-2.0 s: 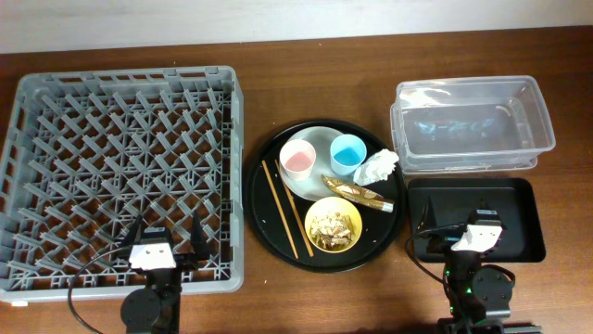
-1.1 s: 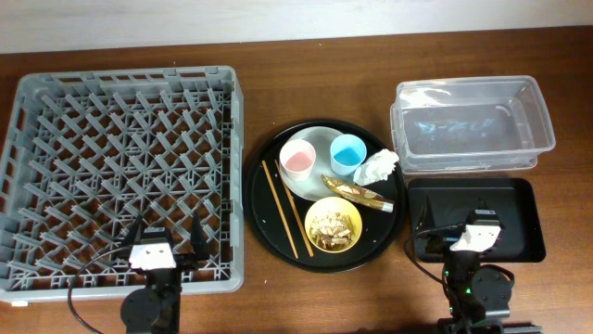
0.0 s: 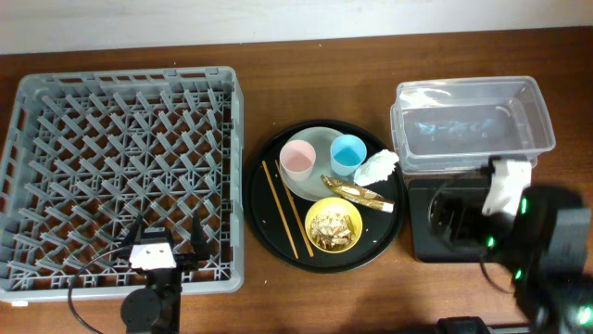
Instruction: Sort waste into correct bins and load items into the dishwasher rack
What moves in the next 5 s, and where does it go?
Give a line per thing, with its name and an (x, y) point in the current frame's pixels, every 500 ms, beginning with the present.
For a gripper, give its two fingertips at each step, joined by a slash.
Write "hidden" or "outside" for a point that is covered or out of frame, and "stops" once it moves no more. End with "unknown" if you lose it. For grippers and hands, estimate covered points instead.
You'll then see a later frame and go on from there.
gold foil wrapper: (358, 194) (358, 194) (352, 193) (350, 192) (350, 191) (354, 186) (352, 184) (393, 165) (434, 146) (459, 134) (461, 134)
crumpled white napkin: (376, 167) (376, 167) (376, 167) (376, 166) (374, 163) (372, 162) (368, 158) stops
pink cup: (297, 160) (297, 160) (297, 160) (297, 161) (295, 163) (294, 164) (290, 169) stops
wooden chopstick: (280, 210) (280, 210) (280, 210) (280, 211) (282, 214) (282, 215) (284, 222) stops
robot's right gripper: (429, 195)/(482, 195) (388, 201)/(411, 201) (375, 205)/(395, 209) (365, 190)/(393, 199) (364, 196)/(373, 209) (362, 168)/(371, 178) (358, 181)/(369, 194) (370, 158)/(370, 158) (475, 121)/(482, 130) (388, 146)/(419, 154) (362, 135)/(391, 145)

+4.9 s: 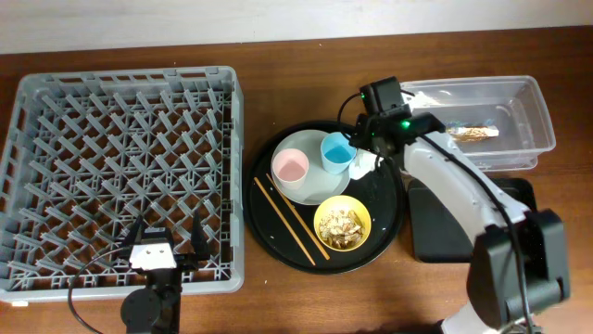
crumpled white napkin: (368, 158) (369, 162) (369, 162) hidden hidden (467, 142) stops
yellow bowl: (342, 224) (342, 224) (342, 224) (342, 224) (342, 224) (342, 224) (342, 223) (343, 221) (352, 218) (396, 206) (439, 195)
food scraps: (341, 228) (341, 228) (341, 228) (341, 228) (341, 228) (341, 228) (341, 228) (342, 227) (352, 224) (398, 212) (443, 200)
robot's right gripper: (361, 133)/(391, 143) (365, 158)/(393, 169) (360, 149)/(382, 160) (382, 127)/(383, 127) (450, 102)/(477, 133) (319, 214)/(359, 202) (303, 237)/(323, 226) (321, 233)/(321, 233) (321, 233)/(323, 232) (324, 235)/(325, 234) (365, 207)/(366, 207)

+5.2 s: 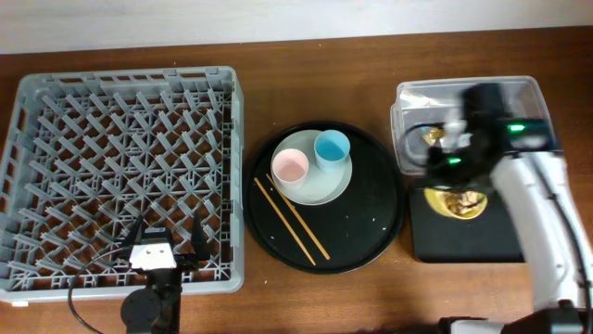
yellow bowl: (456, 190) (457, 186) (459, 183) (458, 183) (470, 180) (492, 178) (443, 187) (385, 206) (350, 225) stops
food scraps: (461, 196) (467, 210) (473, 224) (472, 223) (474, 221) (479, 221) stops
robot's right gripper: (428, 182)/(428, 182) (470, 185)/(470, 185) (466, 176)/(466, 176) (465, 177)/(465, 177) (498, 173)/(498, 173) (509, 171)/(509, 171) (444, 164)/(444, 165) (339, 222)/(340, 222) (296, 197)/(317, 184) (264, 187)/(277, 174) (277, 183)/(277, 183)

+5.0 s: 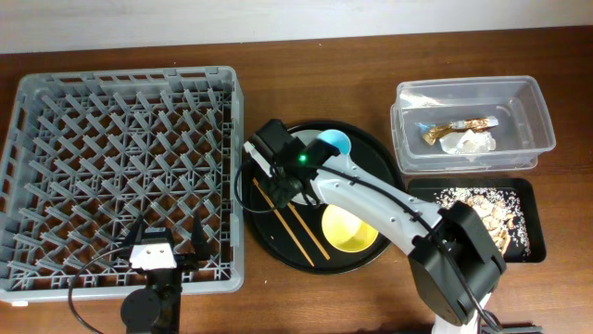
pink cup: hidden hidden (314, 173) (302, 186) (294, 207) (300, 209) (298, 199) (295, 204) (295, 205) (295, 210) (289, 202)
robot's left gripper: (143, 216)/(194, 212) (149, 209)/(201, 210) (254, 195)/(262, 249) (256, 174)/(263, 224) (288, 176)/(291, 226) (295, 188)/(293, 238) (302, 206)/(299, 235) (291, 217)/(285, 248) (292, 213)/(286, 242) (291, 212)/(285, 241) (277, 190)/(275, 217)
robot's right gripper: (277, 183)/(277, 183) (339, 159)/(339, 159) (331, 180)/(331, 180) (329, 186)/(329, 186) (317, 208)/(317, 208) (316, 205)/(315, 204) (313, 198)/(313, 198) (336, 158)/(335, 145) (326, 174)/(326, 174) (314, 231)/(314, 231) (308, 245)/(308, 244)

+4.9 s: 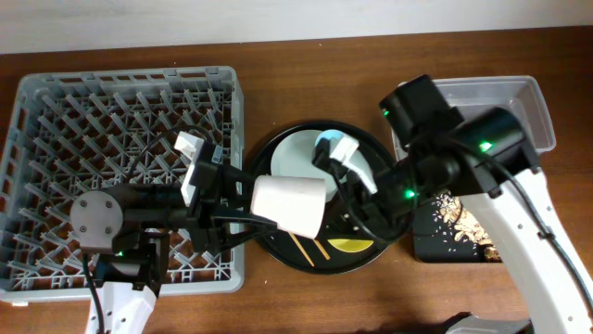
pink cup: (288, 205) (293, 191) (296, 173) (294, 179) (285, 167) (317, 154) (292, 199) (285, 202) (282, 202) (284, 202) (273, 194)
blue cup: (333, 150) (333, 150) (350, 70) (328, 43) stops
robot's left gripper: (278, 195)/(275, 223) (183, 141)/(186, 148) (170, 136)/(176, 154) (185, 151)/(190, 170) (185, 152)/(193, 175) (209, 156)/(214, 183) (263, 171)/(263, 206) (278, 180)/(273, 228) (279, 190)/(273, 235) (281, 191)/(276, 226) (288, 198)/(284, 223)
robot's right gripper: (314, 237)/(314, 237) (364, 191)/(366, 189) (359, 193)/(387, 169) (293, 177)/(315, 173) (287, 178)/(288, 178) (331, 161)/(331, 161) (314, 213)/(314, 213) (305, 211)/(305, 210) (300, 216)/(300, 216) (301, 216)/(301, 215) (302, 215)/(296, 204)

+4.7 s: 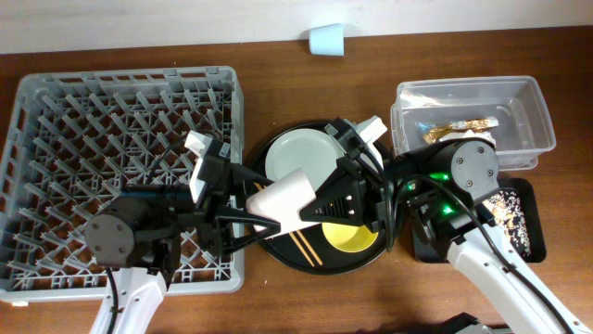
pink cup: (283, 203) (269, 190) (202, 143) (89, 68) (66, 30) (194, 99) (211, 113) (217, 121) stops
robot's left gripper: (285, 194)/(280, 228) (288, 198)/(283, 224) (163, 140)/(170, 156) (87, 85)/(82, 80) (13, 36)/(19, 11) (184, 108)/(209, 102) (181, 116)/(223, 108) (137, 50)/(188, 40) stops
robot's right gripper: (301, 216)/(301, 215) (304, 214)/(294, 195) (336, 164)/(330, 151) (333, 168)/(353, 168) (326, 176)/(352, 172) (329, 181)/(355, 177) (331, 184)/(359, 179) (340, 45)/(384, 40) (321, 45)/(352, 38) (300, 46)/(330, 35) (332, 33)/(365, 27)

